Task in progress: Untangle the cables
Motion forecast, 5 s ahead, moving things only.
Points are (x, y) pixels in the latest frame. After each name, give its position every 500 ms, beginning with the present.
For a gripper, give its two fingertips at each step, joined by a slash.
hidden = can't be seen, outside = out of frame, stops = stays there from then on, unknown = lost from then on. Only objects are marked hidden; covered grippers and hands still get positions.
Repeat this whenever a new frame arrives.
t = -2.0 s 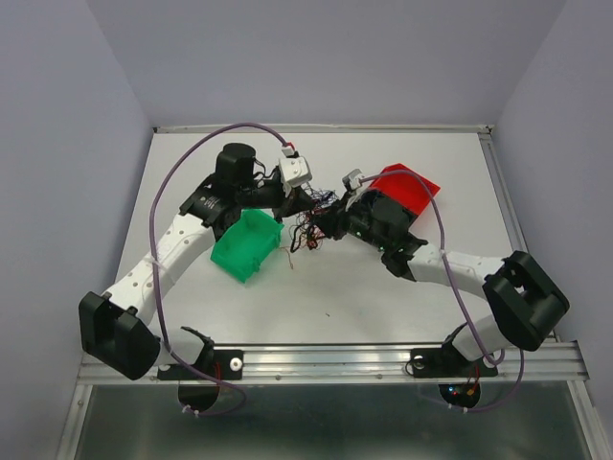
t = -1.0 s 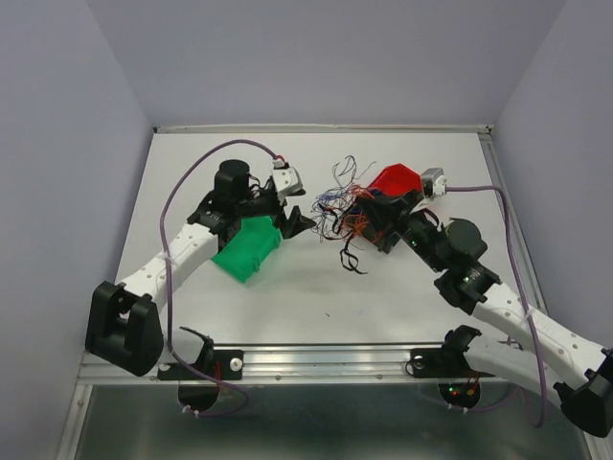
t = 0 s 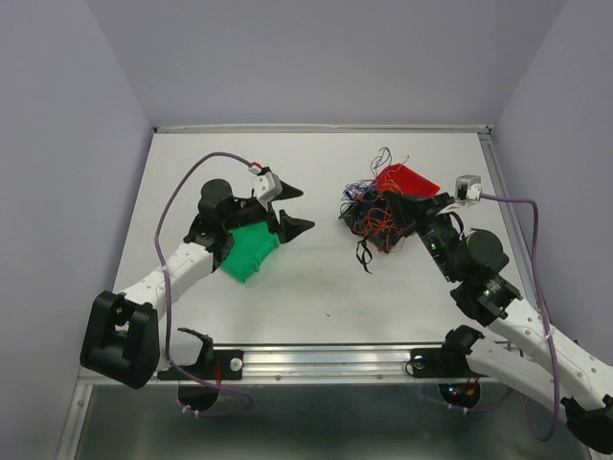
thin black cable: (362, 195) (354, 199) (354, 195) (300, 185) (272, 189) (245, 193) (218, 198) (213, 191) (175, 150) (94, 100) (58, 87)
thick black cable: (363, 245) (360, 247) (364, 247) (320, 197) (295, 220) (270, 242) (251, 271) (253, 281) stops
orange cable: (380, 213) (370, 216) (369, 213) (383, 203) (351, 222) (318, 241) (291, 262) (300, 281) (291, 285) (296, 270) (302, 256)
blue cable: (369, 186) (359, 191) (359, 187) (374, 176) (354, 200) (333, 224) (316, 246) (323, 250) (323, 257) (323, 256) (324, 252)
robot's left gripper: (303, 193)/(315, 222) (324, 199)/(335, 231) (338, 208)/(338, 208) (275, 184)/(275, 184) (179, 188)/(179, 188) (169, 165)/(169, 165) (200, 179)/(200, 179) (201, 176)/(201, 176) (134, 112)/(134, 112) (17, 36)/(17, 36) outside
robot's right gripper: (383, 190)/(383, 190) (370, 194)/(370, 194) (368, 193)/(368, 193) (406, 186)/(406, 186) (409, 188)/(409, 188) (363, 200)/(363, 200) (312, 231)/(328, 216) (293, 252)/(304, 228) (274, 282)/(284, 258) (285, 250)/(285, 250) (340, 218)/(340, 218)

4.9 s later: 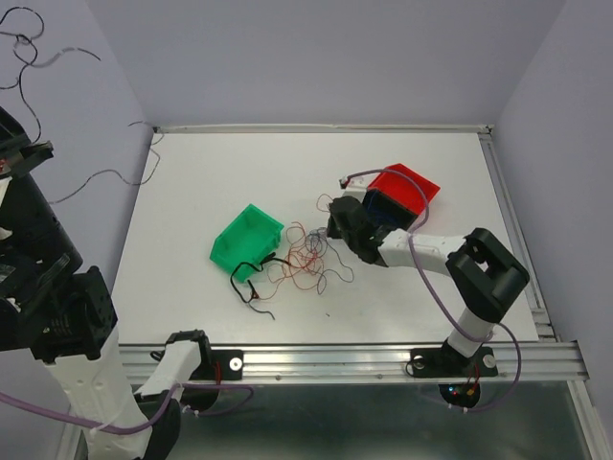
thin black cable: (44, 81) (112, 110) (180, 138) (203, 164) (208, 167) (226, 170) (238, 167) (238, 186) (125, 264) (170, 98) (167, 101)
thick black cable: (254, 282) (254, 282) (254, 282) (254, 282) (254, 282) (254, 282) (254, 282) (254, 282) (262, 302) (255, 328) (254, 328)
robot's left gripper: outside (76, 89)/(76, 89) (145, 119)/(145, 119) (176, 147)/(176, 147) (180, 149)/(180, 149) (197, 139)/(197, 139) (213, 133)/(213, 133) (209, 164)/(209, 164) (64, 212)/(64, 212) (121, 51)/(121, 51) (114, 57)/(114, 57)
robot's right gripper: (330, 219)/(330, 219) (334, 214)/(334, 214) (336, 211)/(336, 211) (337, 211)/(337, 211) (337, 211)/(337, 211) (338, 210)/(338, 210) (338, 210)/(338, 210) (338, 209)/(338, 209) (338, 209)/(338, 209) (299, 230)/(323, 223) (276, 267)/(292, 247)

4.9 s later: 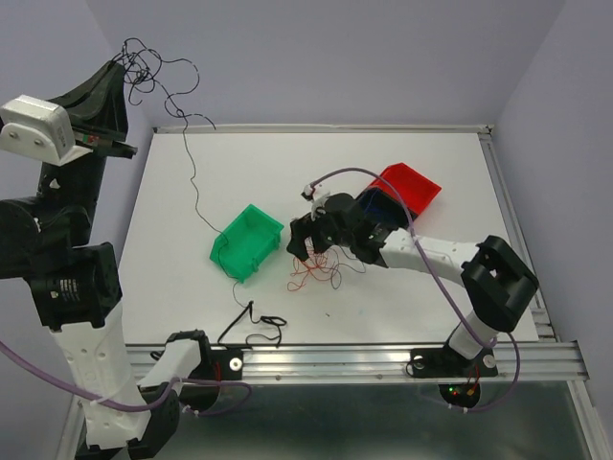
thin black cable: (168, 101) (163, 101) (160, 94) (125, 115) (119, 117) (148, 126) (145, 131) (143, 134) (143, 136) (151, 143) (160, 147)
thick black cable: (255, 328) (253, 328) (246, 313) (286, 265) (253, 220) (225, 169) (222, 177) (230, 201) (241, 226) (245, 238) (244, 243)
robot's left gripper: (120, 56)/(120, 56) (118, 58)/(118, 58) (110, 56)/(110, 56) (65, 78)/(65, 78) (70, 67)/(70, 67) (107, 89)/(107, 89) (105, 94)/(105, 94) (99, 97)/(99, 97) (101, 103)/(101, 103) (110, 108)/(110, 108) (122, 114)/(122, 114)
robot's right gripper: (286, 250)/(306, 235) (259, 327)/(268, 300) (268, 305)/(268, 305) (290, 245)/(290, 245) (242, 192)/(242, 192) (207, 135)/(207, 135) (200, 144)/(200, 144) (210, 170)/(210, 170) (226, 201)/(226, 201) (240, 229)/(240, 229) (242, 244)/(245, 242)

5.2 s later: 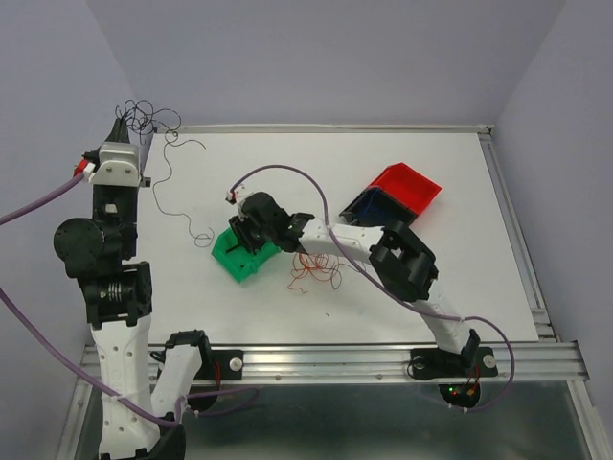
thin black cable: (162, 148) (171, 149) (180, 149) (193, 147) (203, 144) (208, 147) (222, 162) (224, 166) (228, 169) (235, 169) (251, 195)
robot's left gripper: (125, 116)/(125, 116) (140, 119)/(140, 119) (151, 118)/(151, 118) (172, 110)/(172, 110) (178, 115)/(178, 115) (176, 117)/(176, 117) (202, 135)/(202, 135) (202, 143)/(202, 143) (206, 145)/(206, 145) (214, 147)/(214, 147) (231, 177)/(231, 177)
robot's right gripper: (238, 243)/(246, 236) (233, 217)/(250, 202) (252, 227)/(252, 227) (254, 234)/(254, 234) (249, 229)/(257, 222) (262, 210)/(281, 199) (301, 206)/(323, 198) (269, 238)/(289, 220) (228, 243)/(243, 224) (224, 227)/(224, 227) (262, 224)/(262, 224)

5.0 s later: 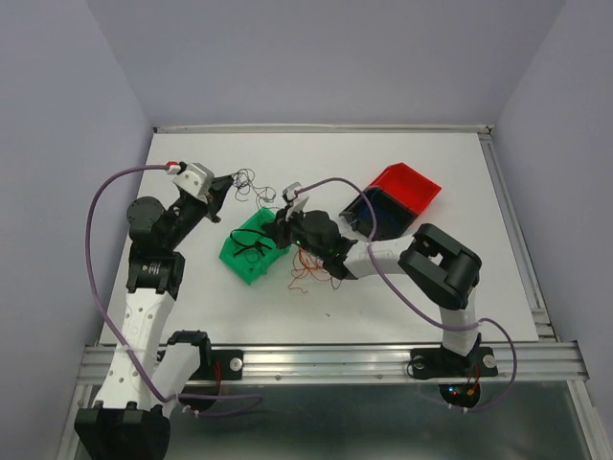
thin black cable: (251, 195) (254, 222) (255, 233) (255, 240) stops
robot's left gripper: (231, 177)/(231, 177) (240, 212)/(240, 212) (251, 225)/(251, 225) (252, 230)/(252, 230) (243, 217)/(255, 229) (238, 211)/(255, 227) (255, 221)/(265, 231) (260, 227)/(260, 227) (263, 228)/(263, 228) (264, 240)/(264, 240) (255, 219)/(267, 231)
robot's right gripper: (262, 224)/(262, 224) (265, 224)/(265, 224) (261, 232)/(261, 232) (263, 234)/(263, 234) (263, 236)/(264, 236) (263, 236)/(264, 235) (263, 236)/(264, 236) (261, 238)/(268, 234) (290, 221)/(302, 218) (308, 218)/(321, 217) (313, 219)/(326, 217)

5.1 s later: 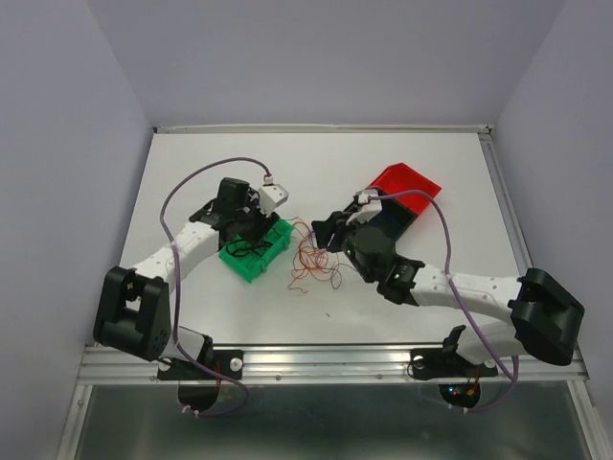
thin black cable: (252, 243) (252, 243) hidden hidden (230, 243) hidden hidden (232, 237) stops
thick black cable: (248, 247) (248, 247) hidden hidden (226, 249) hidden hidden (223, 247) stops
orange cable: (310, 258) (310, 258) (310, 258) (310, 262) (290, 241) (293, 232) (286, 225) (275, 214) (271, 189) (223, 115) (274, 153)
blue cable: (329, 250) (329, 250) (329, 250) (329, 250) (328, 241) (322, 239) (315, 239) (304, 241) (311, 237) (314, 245) (316, 254)
green plastic bin: (256, 244) (256, 244) (256, 244) (256, 243) (231, 241) stops
robot's left gripper: (253, 222)/(266, 235) (260, 200)/(277, 223) (315, 216)/(326, 241) (308, 241)/(315, 258) (277, 224)/(280, 228) (289, 210)/(289, 210) (280, 203)/(280, 203) (257, 182)/(257, 182) (251, 149)/(251, 149) (198, 58)/(198, 58) (246, 91)/(246, 91)
robot's right gripper: (313, 220)/(327, 218) (331, 232)/(356, 232) (347, 230)/(374, 234) (362, 233)/(388, 237) (361, 234)/(387, 239) (344, 249)/(370, 249) (307, 242)/(335, 237) (319, 237)/(321, 237) (337, 233)/(337, 233) (338, 263)/(338, 263) (340, 254)/(340, 254)

